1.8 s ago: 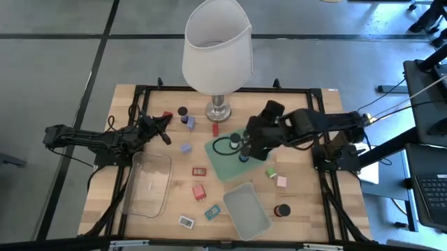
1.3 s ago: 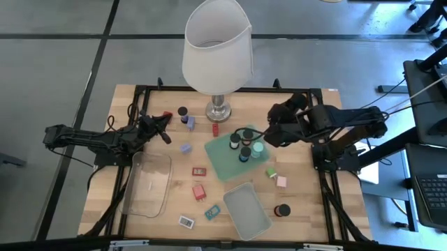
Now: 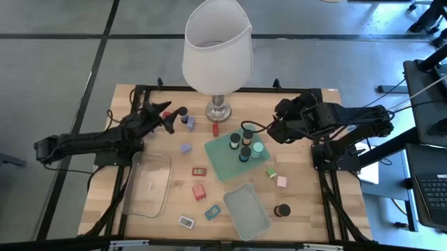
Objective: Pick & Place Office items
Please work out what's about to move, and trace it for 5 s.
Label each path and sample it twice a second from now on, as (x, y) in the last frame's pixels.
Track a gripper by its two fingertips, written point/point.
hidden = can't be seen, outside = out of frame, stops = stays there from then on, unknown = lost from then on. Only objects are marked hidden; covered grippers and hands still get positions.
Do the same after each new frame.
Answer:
purple bottle with black cap: (183, 115) (183, 115) (183, 115) (183, 115) hidden (193, 116) (203, 125) (215, 137) (219, 147) (223, 150) (224, 151)
robot's left gripper: (172, 102)/(180, 109) (180, 101)/(187, 107) (181, 102)/(189, 107) (183, 106)/(191, 111) (183, 106)/(190, 111) (187, 101)/(192, 106) (208, 123)/(211, 131) (221, 132)/(224, 140) (225, 139)/(227, 148) (228, 142)/(231, 150) (229, 140)/(232, 150)
robot's right gripper: (274, 115)/(285, 103) (275, 110)/(287, 98) (276, 107)/(288, 96) (277, 104)/(290, 93) (277, 104)/(289, 94) (277, 104)/(289, 94) (277, 104)/(289, 94) (277, 107)/(289, 96) (276, 108)/(288, 97) (276, 110)/(288, 99) (275, 111)/(287, 101)

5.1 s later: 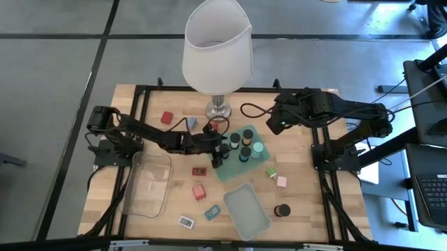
red bottle with black cap: (282, 211) (282, 211) (282, 211) (282, 211) (282, 211) (282, 211) (282, 211) (282, 211) (282, 210) (279, 207) (265, 190)
robot's left gripper: (228, 138)/(231, 149) (217, 137)/(219, 149) (212, 156)/(212, 170) (211, 160)/(211, 173) (211, 155)/(211, 168) (210, 154)/(212, 167) (210, 151)/(212, 164) stops
robot's right gripper: (275, 112)/(287, 102) (274, 149)/(283, 136) (279, 196)/(280, 180) (281, 207)/(281, 192) (276, 212)/(276, 196) (273, 208)/(274, 193) (275, 213)/(274, 194) (280, 221)/(277, 201) (284, 217)/(282, 199) (284, 214)/(284, 203) (268, 198)/(268, 185)

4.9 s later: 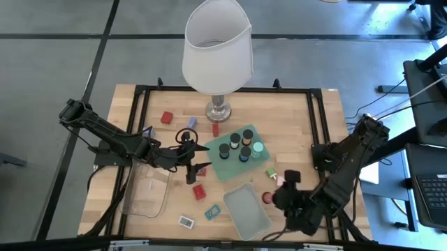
red bottle with black cap: (271, 198) (240, 159) hidden hidden hidden hidden (232, 167) stops
robot's left gripper: (210, 150)/(212, 162) (210, 150)/(212, 162) (208, 151)/(210, 163) (208, 151)/(210, 163) (207, 151)/(210, 163) (207, 150)/(209, 163) (207, 149)/(209, 161) (206, 147)/(209, 160) (195, 139)/(200, 149) (190, 136)/(196, 145) (189, 136)/(194, 145)
robot's right gripper: (274, 203)/(274, 191) (243, 165)/(245, 154) (233, 171)/(233, 160) (232, 172)/(233, 160) (236, 169)/(239, 153) (261, 160)/(261, 143) (275, 156)/(277, 141) (277, 153)/(280, 139) (275, 151)/(280, 139) (275, 158)/(278, 145) (277, 168)/(278, 155)

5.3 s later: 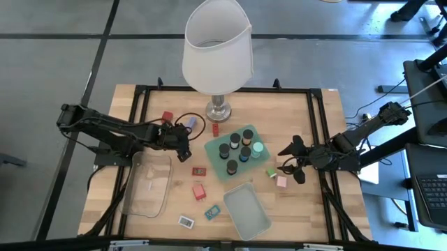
purple pencil sharpener: hidden (185, 148) (185, 147) (187, 146) (180, 150) (158, 163) (150, 170) (151, 171) stops
robot's left gripper: (182, 136)/(189, 145) (182, 140)/(191, 151) (181, 141)/(188, 150) (186, 143)/(189, 146) (177, 152)/(179, 156) (152, 168)/(153, 173) (149, 170)/(152, 175) (152, 168)/(155, 173) (154, 163)/(159, 169) (172, 125)/(179, 132) (190, 118)/(197, 125)

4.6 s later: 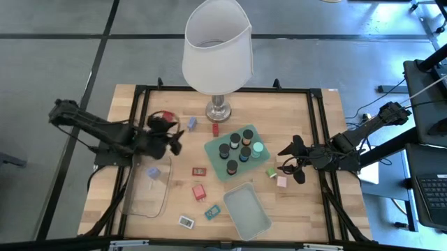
purple pencil sharpener: (191, 123) hidden hidden hidden hidden hidden (177, 182) (159, 174) hidden hidden hidden
robot's left gripper: (178, 123)/(185, 130) (189, 115)/(196, 122) (186, 116)/(195, 121) (188, 119)/(197, 124) (193, 122)/(196, 124) (196, 134)/(199, 137) (181, 179)/(183, 182) (157, 175)/(161, 178) (156, 175)/(160, 178) (151, 169)/(156, 172) (151, 168)/(157, 172)

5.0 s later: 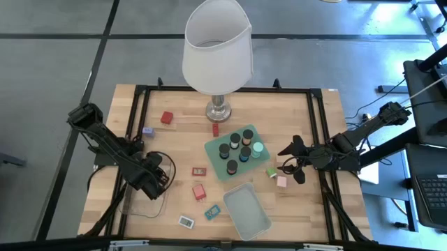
red pencil sharpener: (166, 118) (166, 118) (166, 118) (166, 118) (166, 118) (166, 118) (167, 117) (182, 114) (186, 143) hidden (133, 183)
robot's left gripper: (151, 168)/(157, 172) (161, 147)/(167, 152) (162, 116)/(173, 122) (165, 108)/(175, 114) (165, 111)/(175, 115) (164, 114)/(174, 117) (168, 117)/(175, 119) (181, 113)/(188, 115) (187, 139)/(192, 146) (155, 164)/(161, 171) (133, 178)/(139, 186)

